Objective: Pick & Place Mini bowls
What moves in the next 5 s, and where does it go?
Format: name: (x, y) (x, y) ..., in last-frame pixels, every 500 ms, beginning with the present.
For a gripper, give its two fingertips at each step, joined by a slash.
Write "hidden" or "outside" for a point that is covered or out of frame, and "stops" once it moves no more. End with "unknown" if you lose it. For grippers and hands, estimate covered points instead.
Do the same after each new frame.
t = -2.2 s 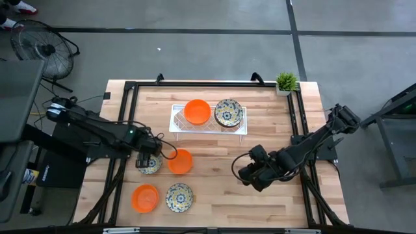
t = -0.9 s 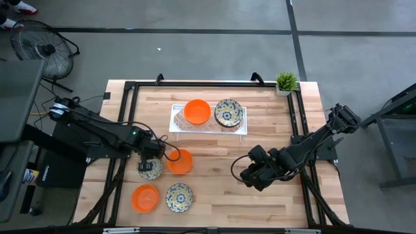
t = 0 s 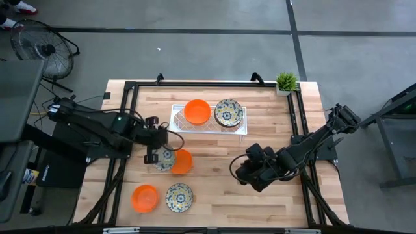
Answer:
blue patterned bowl with yellow outside: (162, 158) (181, 146) (193, 130) (200, 123) (204, 122) (206, 121) stops
robot's left gripper: (164, 143)/(164, 143) (180, 132)/(180, 132) (191, 115)/(191, 115) (195, 109)/(195, 109) (199, 111)/(199, 111) (201, 112)/(202, 112) (204, 116)/(204, 116) (205, 117)/(205, 117) (206, 122)/(206, 122) (206, 121)/(206, 121) (206, 118)/(206, 122)
robot's right gripper: (242, 164)/(245, 162) (226, 159)/(231, 154) (215, 149)/(222, 139) (211, 134)/(219, 124) (207, 130)/(215, 120) (208, 127)/(216, 117) (211, 116)/(220, 107) (213, 110)/(216, 107) (214, 110)/(214, 109) stops

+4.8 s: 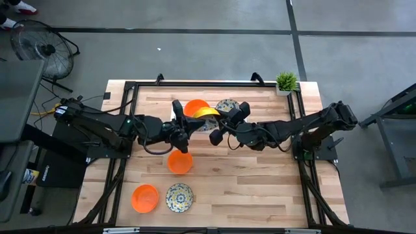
blue patterned bowl with yellow outside: (207, 118) (207, 118) (216, 113) (237, 104) (241, 101) (231, 107) (229, 109) (229, 108) (229, 109) stops
robot's left gripper: (206, 120)/(206, 121) (205, 113)/(205, 118) (183, 87)/(185, 93) (155, 91)/(157, 99) (140, 96)/(143, 103) (139, 108)/(140, 115) (129, 108)/(130, 115) (126, 108)/(127, 115) stops
robot's right gripper: (213, 111)/(213, 111) (212, 112)/(212, 112) (223, 99)/(224, 98) (246, 97)/(247, 96) (247, 98)/(248, 97) (238, 106)/(238, 106) (238, 106)/(238, 106) (239, 104)/(240, 104) (239, 105)/(240, 104) (236, 108)/(237, 108) (235, 109)/(237, 108)

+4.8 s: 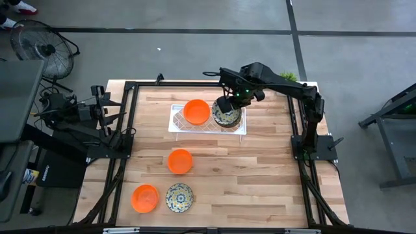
robot's left gripper: (126, 106)/(128, 113) (126, 106)/(127, 113) (126, 106)/(128, 113) (127, 106)/(128, 113) (127, 107)/(128, 114) (127, 107)/(128, 114) (127, 107)/(128, 114) (127, 107)/(128, 114) (128, 105)/(129, 112) (142, 132)/(140, 138) (144, 155)/(141, 160)
robot's right gripper: (235, 108)/(237, 108) (234, 109)/(238, 108) (235, 107)/(241, 106) (242, 101)/(245, 100) (239, 115)/(239, 115) (233, 115)/(233, 115) (235, 108)/(235, 108) (232, 101)/(232, 101) (233, 111)/(233, 111) (254, 118)/(254, 118) (260, 119)/(260, 119)

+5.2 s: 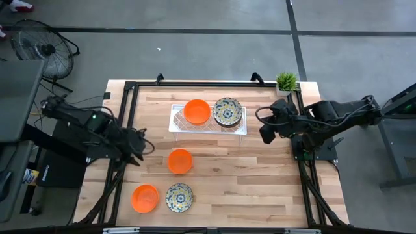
orange bowl: (145, 198) (145, 198) (145, 198) (144, 196) (148, 199) (150, 200) (151, 200) (151, 201) (152, 202) (152, 204) (158, 193)
robot's left gripper: (142, 161)/(139, 166) (139, 175)/(137, 181) (140, 180)/(140, 186) (144, 183)/(143, 189) (142, 189)/(141, 194) (142, 192)/(143, 197) (147, 189)/(148, 194) (148, 186)/(149, 192) (150, 188)/(151, 193) (150, 191)/(150, 191) (153, 186)/(153, 186)
robot's right gripper: (261, 120)/(261, 120) (261, 120)/(261, 120) (261, 124)/(261, 124) (260, 126)/(260, 126) (259, 128)/(259, 128) (259, 131)/(259, 131) (259, 131)/(259, 131) (259, 130)/(259, 130) (259, 130)/(259, 130) (259, 130)/(259, 130) (267, 129)/(267, 129)

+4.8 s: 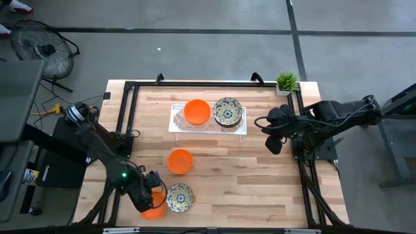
orange bowl: (153, 205) (166, 174) (178, 144) (189, 118) (192, 109) stops
robot's left gripper: (151, 192)/(151, 192) (153, 170)/(153, 170) (168, 137)/(168, 137) (185, 103)/(185, 103) (191, 97)/(191, 97) (189, 98)/(189, 98) (190, 97)/(191, 98) (187, 92)/(189, 98) (186, 75)/(187, 82) (192, 85)/(189, 91) (194, 92)/(191, 98)
robot's right gripper: (262, 131)/(262, 131) (273, 129)/(273, 129) (280, 130)/(280, 130) (280, 130)/(280, 130) (280, 130)/(280, 130) (280, 129)/(280, 129) (280, 130)/(280, 130) (281, 130)/(281, 130) (280, 128)/(280, 128) stops

